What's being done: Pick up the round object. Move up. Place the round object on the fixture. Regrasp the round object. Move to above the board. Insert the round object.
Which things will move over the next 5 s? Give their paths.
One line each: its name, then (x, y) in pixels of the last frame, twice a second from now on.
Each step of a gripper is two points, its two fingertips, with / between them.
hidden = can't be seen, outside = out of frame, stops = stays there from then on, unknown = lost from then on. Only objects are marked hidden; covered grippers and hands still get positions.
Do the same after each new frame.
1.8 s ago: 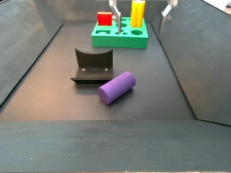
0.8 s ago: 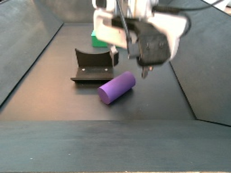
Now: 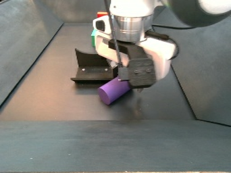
purple cylinder: (117, 88) (118, 89) (123, 94) (126, 98) (126, 98) (128, 100) (129, 95) (130, 83) (133, 64) (132, 41) (121, 23)
gripper: (116, 78)/(138, 89) (118, 81)/(138, 94) (128, 86)/(148, 101) (124, 90)/(143, 106) (130, 94)/(139, 101) (133, 97)/(142, 104) (134, 90)/(143, 98) (135, 81)/(146, 88) (137, 65)/(149, 72) (141, 44)/(155, 50) (121, 23)/(135, 27)

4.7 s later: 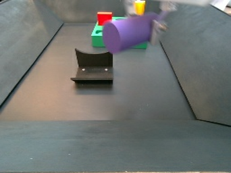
purple cylinder: (131, 32) (114, 17) (98, 8) (91, 10) (91, 14) (91, 18) (93, 32) (94, 52) (92, 60) stops
gripper: (136, 38)/(151, 43) (114, 18)/(128, 22) (96, 11)/(111, 14) (81, 13)/(97, 15) (84, 17)/(98, 18) (85, 16)/(99, 17) (86, 25)/(100, 25) (87, 49)/(99, 49) (87, 55)/(98, 55) (80, 55)/(106, 55) (76, 38)/(104, 38)

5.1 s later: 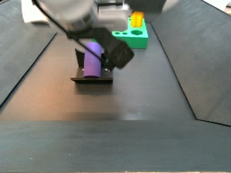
gripper: (76, 34)/(104, 34) (74, 14)/(104, 13) (76, 5)/(106, 3) (76, 7)/(106, 4) (76, 8)/(106, 5) (76, 6)/(108, 5) (76, 5)/(108, 4) (75, 5)/(108, 2) (79, 19)/(110, 16) (81, 39)/(110, 36) (83, 55)/(109, 53)

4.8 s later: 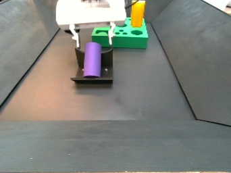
purple cylinder: (92, 60) (92, 60) (93, 57) (92, 47) (90, 28) (87, 5) (87, 0) hidden hidden hidden hidden
gripper: (82, 50)/(109, 48) (82, 59)/(108, 57) (89, 58)/(101, 57) (87, 46)/(99, 44) (84, 28)/(98, 27) (80, 6)/(96, 5) outside outside outside outside outside

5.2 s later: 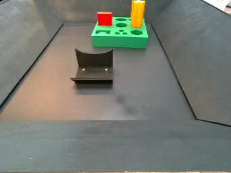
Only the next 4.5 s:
purple cylinder: hidden hidden hidden hidden (125, 4) (123, 9) (124, 13) (123, 15) (125, 19) (126, 21)
green board with holes: (120, 33) (120, 33) (120, 33) (120, 33) (120, 33) (120, 33) (120, 33) (121, 33) (123, 34) (125, 35)
yellow star peg: (138, 14) (138, 14) (138, 14) (138, 14) (138, 14) (138, 14) (138, 14) (139, 14) (141, 15) (143, 16)
gripper: outside outside outside outside outside (121, 4)/(127, 6) (122, 8)/(128, 10) (119, 8)/(124, 11) (122, 13)/(128, 15) (125, 17)/(130, 20)

